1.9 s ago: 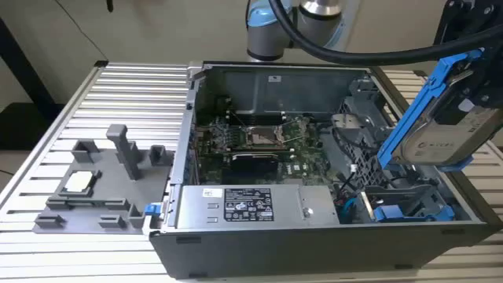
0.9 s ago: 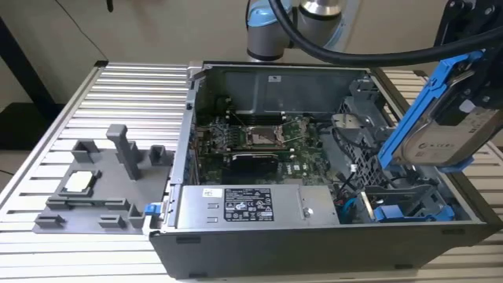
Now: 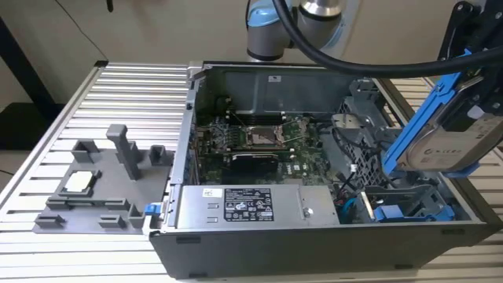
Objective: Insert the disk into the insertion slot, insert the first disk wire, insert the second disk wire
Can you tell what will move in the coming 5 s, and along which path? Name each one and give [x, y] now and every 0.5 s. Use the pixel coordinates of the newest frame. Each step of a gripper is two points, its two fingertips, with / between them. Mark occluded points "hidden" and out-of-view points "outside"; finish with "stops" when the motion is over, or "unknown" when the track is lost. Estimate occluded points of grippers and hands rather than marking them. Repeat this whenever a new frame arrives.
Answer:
hard disk in blue caddy: [458, 125] [462, 130] [465, 135] [468, 139] [471, 143] [474, 147] [475, 149] [476, 150] stops
gripper: [440, 113]/[453, 128] [444, 118]/[458, 133] [448, 122]/[462, 137] [452, 126]/[466, 142] [455, 130]/[470, 146] [458, 133]/[473, 150] [461, 135]/[476, 153] stops

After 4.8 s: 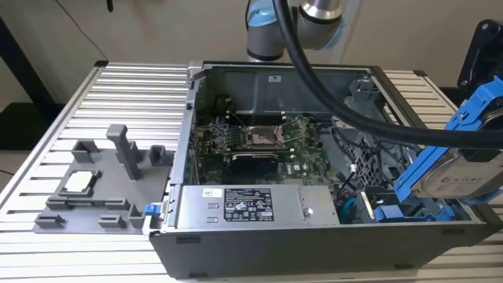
hard disk in blue caddy: [475, 153] [475, 154] [474, 156] [473, 157] [472, 158] [472, 159] [471, 160] [470, 162] [469, 163] [467, 165] [466, 167]
gripper: [460, 138]/[475, 156] [459, 139]/[475, 157] [458, 140]/[474, 158] [458, 141]/[473, 159] [457, 142]/[472, 160] [456, 143]/[471, 161] [455, 144]/[471, 162] [455, 145]/[470, 163] [454, 147]/[469, 164] [453, 148]/[468, 165] [451, 150]/[466, 168]

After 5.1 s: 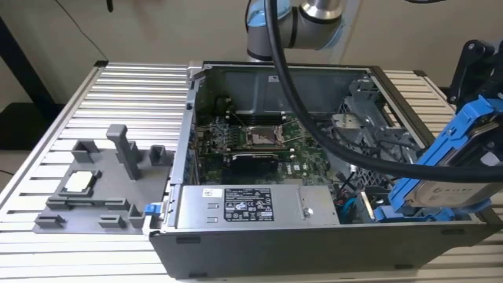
hard disk in blue caddy: [465, 167] [457, 163] [447, 159] [440, 159] [435, 161] [430, 163] [428, 166] [426, 168] [424, 172] [421, 176] [418, 181]
gripper: [450, 151]/[464, 168] [440, 149]/[454, 165] [431, 144]/[443, 159] [425, 145]/[436, 160] [423, 149]/[433, 163] [417, 149]/[427, 163] [413, 152]/[423, 166] [414, 154]/[424, 168] [412, 157]/[421, 172] [408, 162]/[417, 176] [405, 166]/[414, 180]

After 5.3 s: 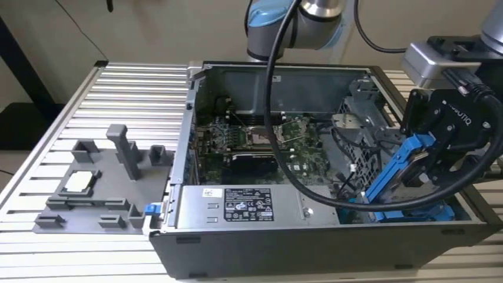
hard disk in blue caddy: [416, 185] [410, 195] [404, 205] stops
gripper: [404, 168]/[412, 182] [403, 166]/[413, 184] [405, 160]/[419, 182] [411, 152]/[427, 175] [421, 150]/[437, 172] [420, 143]/[436, 164] [421, 139]/[436, 159] [417, 138]/[432, 157] [416, 139]/[432, 158] [415, 140]/[432, 160] [418, 142]/[435, 161]

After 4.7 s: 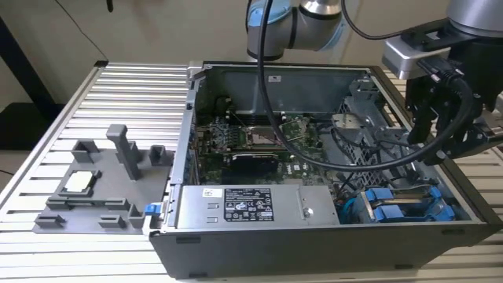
gripper: [416, 141]/[433, 160] [418, 143]/[435, 163] [419, 148]/[437, 167] [417, 147]/[435, 166] [417, 146]/[435, 165] [419, 149]/[433, 164] [424, 154]/[428, 159] [423, 155]/[427, 160] [420, 157]/[424, 162] [422, 158]/[427, 163] [427, 160]/[431, 164]

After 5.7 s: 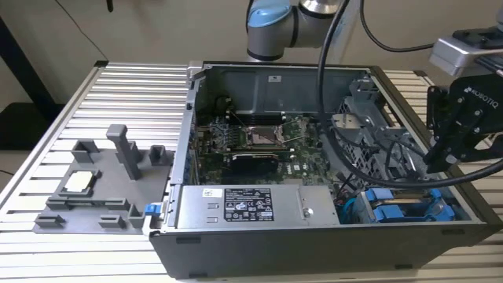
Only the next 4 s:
gripper: [434, 162]/[438, 167] [434, 163]/[439, 168] [433, 164]/[437, 169] [429, 164]/[434, 169] [428, 168]/[432, 173] [427, 172]/[431, 177] [426, 176]/[430, 181] stops

